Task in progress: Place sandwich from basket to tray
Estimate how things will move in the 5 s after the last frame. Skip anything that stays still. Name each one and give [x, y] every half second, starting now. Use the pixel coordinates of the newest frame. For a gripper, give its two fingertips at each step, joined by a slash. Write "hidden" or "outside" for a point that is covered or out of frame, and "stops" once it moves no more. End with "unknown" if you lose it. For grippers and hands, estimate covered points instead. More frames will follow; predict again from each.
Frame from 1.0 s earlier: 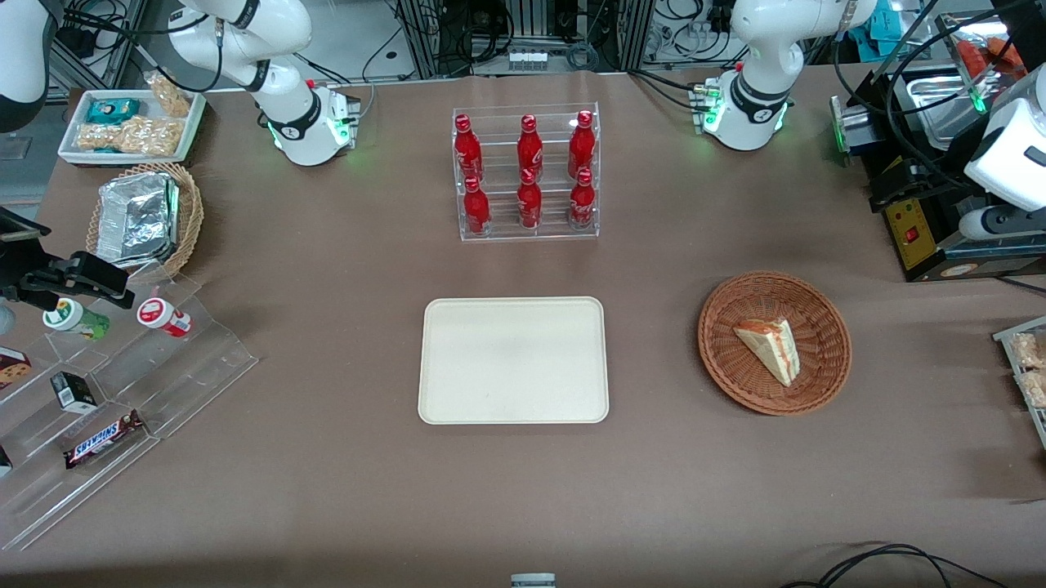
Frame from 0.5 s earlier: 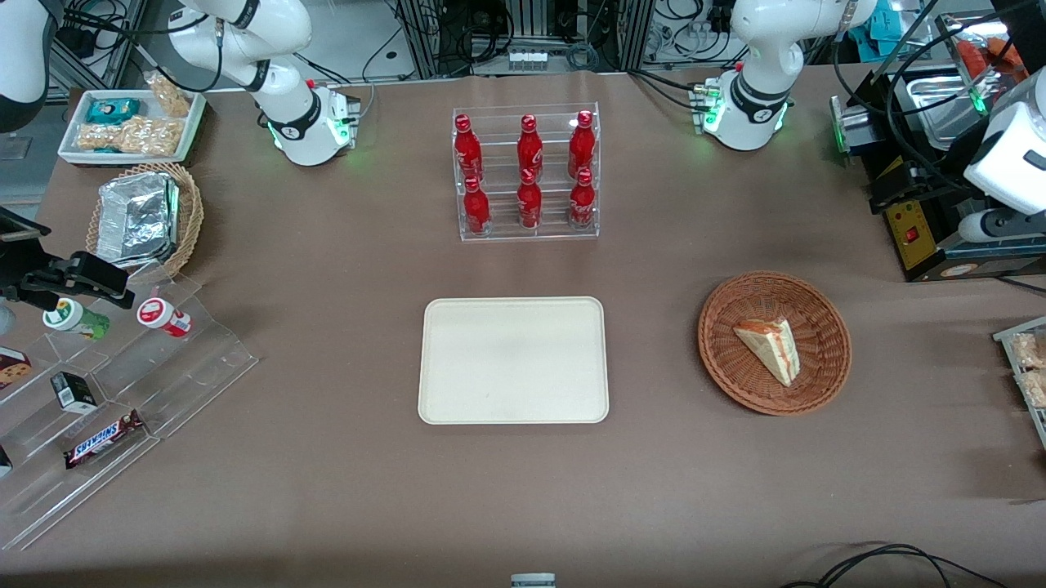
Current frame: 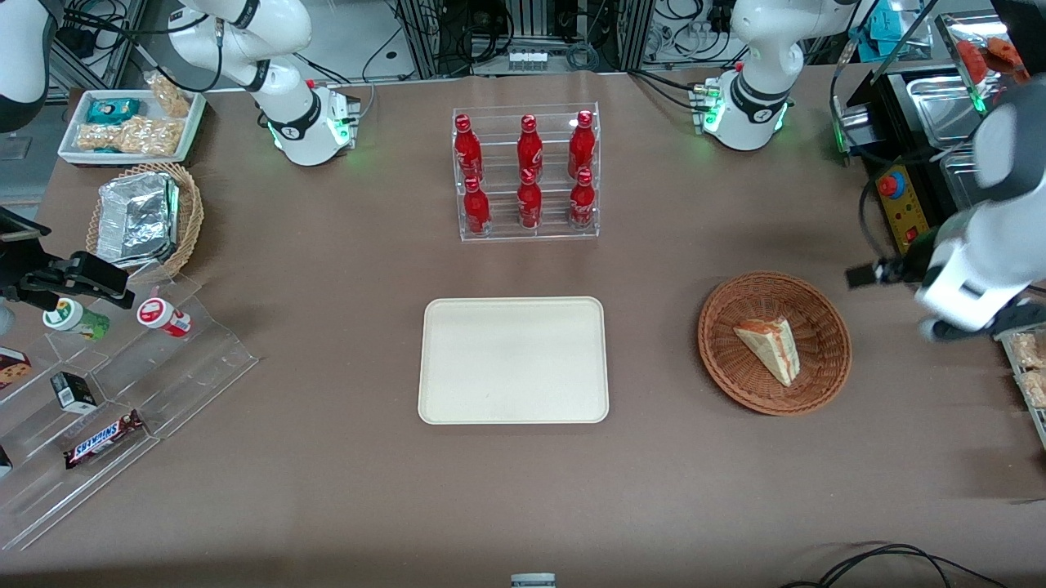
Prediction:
triangular sandwich: [771, 348] [771, 348] [771, 348] [771, 348] [731, 344] [682, 339] [632, 334] [579, 340] [529, 348] [520, 354] [520, 354]
gripper: [850, 284]/[909, 270] [805, 338]/[849, 314] [770, 359]/[803, 331] [757, 352]/[786, 323] [769, 354]/[781, 341] [741, 350]/[747, 346] [641, 310]/[649, 310] [556, 308]/[563, 309] [532, 332]/[539, 332] [516, 343]/[532, 342] [501, 347]/[545, 341]

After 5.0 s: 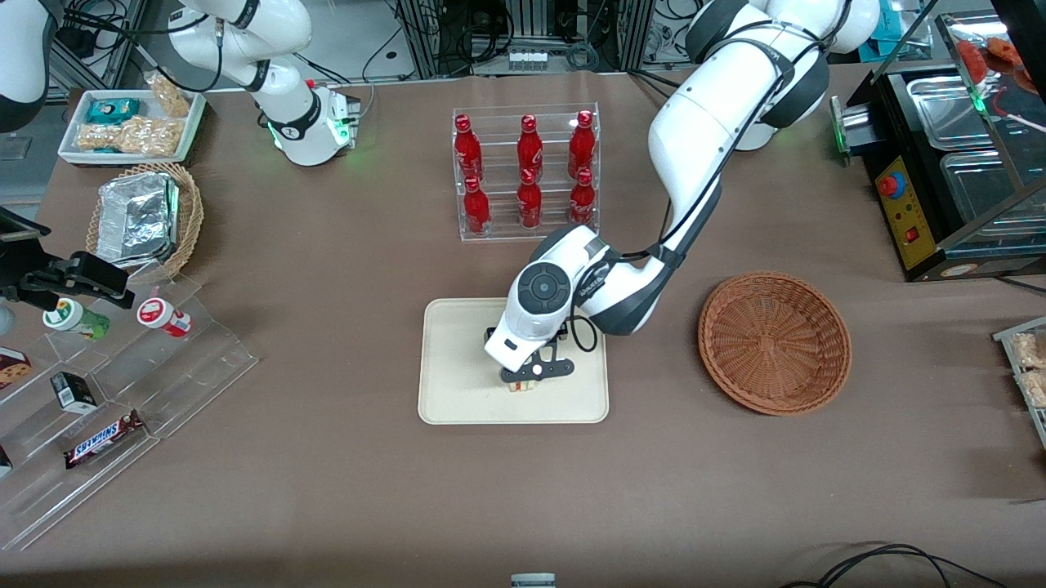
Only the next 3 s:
gripper: [501, 347]/[544, 341] [565, 352]/[615, 340] [699, 315]/[754, 305] [829, 265]/[887, 254] [842, 216]/[909, 205] [857, 194]/[925, 183] [852, 200]/[920, 189]

